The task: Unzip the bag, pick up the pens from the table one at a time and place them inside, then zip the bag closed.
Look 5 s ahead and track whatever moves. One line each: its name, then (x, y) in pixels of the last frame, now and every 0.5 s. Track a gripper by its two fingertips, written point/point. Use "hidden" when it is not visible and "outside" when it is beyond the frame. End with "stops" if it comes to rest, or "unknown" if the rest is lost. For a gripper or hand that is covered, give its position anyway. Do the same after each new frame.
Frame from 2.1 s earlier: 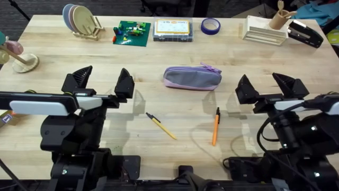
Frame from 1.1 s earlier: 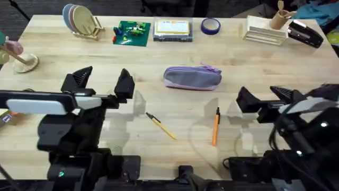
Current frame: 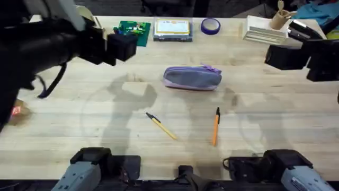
robot's left gripper: (95, 21)/(129, 34) (138, 38)/(152, 65) (160, 52)/(165, 78) (172, 59)/(174, 80) (173, 60)/(175, 81) (173, 62)/(175, 78) (174, 70)/(174, 70) stops
robot's right gripper: (272, 49)/(309, 49) (272, 49)/(309, 49) (272, 49)/(309, 49) (272, 49)/(309, 49) (272, 49)/(309, 49) (272, 49)/(309, 49) (272, 49)/(309, 49) (250, 38)/(278, 37) (215, 56)/(236, 52) (206, 69)/(223, 52) (206, 69)/(223, 52)

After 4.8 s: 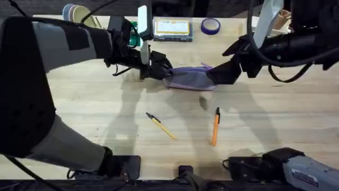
robot's right gripper: (206, 69)/(223, 52) (208, 69)/(226, 52) (204, 74)/(220, 60) (204, 73)/(215, 63) (207, 70)/(211, 67) (208, 69)/(209, 68) (209, 67)/(210, 67) (211, 63)/(211, 63) (186, 57)/(186, 57) (163, 62)/(163, 62) (163, 62)/(163, 61)

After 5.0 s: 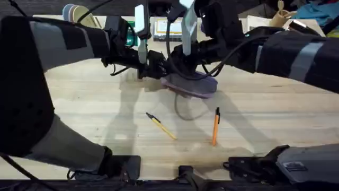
robot's left gripper: (172, 69)/(172, 70) (173, 70)/(173, 70) (173, 61)/(175, 80) (173, 59)/(175, 80) (162, 43)/(167, 68) (160, 51)/(165, 75) stops
robot's right gripper: (163, 62)/(163, 61) (168, 56)/(182, 33) (194, 60)/(209, 40) (196, 68)/(209, 47) (198, 65)/(198, 65) (191, 73)/(191, 73) (188, 76)/(188, 76) (181, 89)/(188, 74) (180, 90)/(189, 73) (197, 87)/(210, 64) (219, 92)/(240, 68)

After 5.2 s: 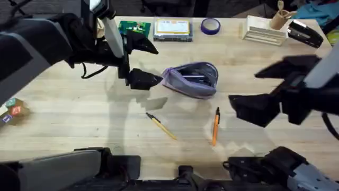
orange pen: (216, 126) (216, 126) (216, 126) (216, 126) (216, 126) (216, 126) (216, 126) (216, 126) (215, 125) (215, 122) (216, 114)
robot's right gripper: (230, 93)/(255, 72) (241, 85)/(271, 82) (235, 95)/(263, 98) (226, 105)/(251, 114) (212, 113)/(235, 121) (204, 105)/(226, 116) (207, 108)/(228, 120) (204, 116)/(228, 124) (214, 119)/(224, 122) (215, 118)/(215, 118) (218, 107)/(218, 107)

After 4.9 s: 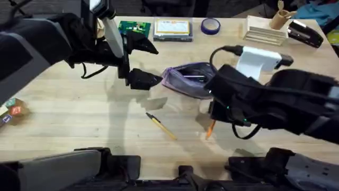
orange pen: (215, 119) (219, 93) (222, 66) (222, 52) (218, 54) hidden hidden hidden hidden (189, 81) (190, 81)
robot's right gripper: (219, 111)/(219, 111) (226, 72)/(226, 72) (226, 56)/(226, 56) (221, 45)/(221, 45) (210, 53)/(210, 53) (198, 67)/(198, 66) (199, 70)/(199, 69) (191, 73)/(191, 73) (187, 84)/(191, 61) (188, 84)/(195, 60) (194, 74)/(213, 50)

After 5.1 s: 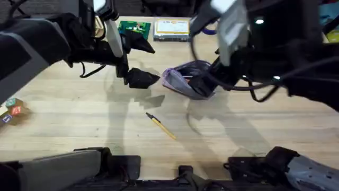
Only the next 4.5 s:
robot's left gripper: (155, 51)/(161, 74) (137, 58)/(144, 80) (123, 61)/(129, 85) (126, 70)/(127, 96) (124, 78)/(124, 104) stops
robot's right gripper: (193, 74)/(214, 51) (176, 99)/(196, 77) (164, 123)/(185, 98) (161, 127)/(182, 106) (158, 127)/(181, 112) (155, 132)/(177, 119) (165, 122)/(165, 122) (175, 118)/(175, 118) (192, 78)/(192, 78) (214, 62)/(214, 62)

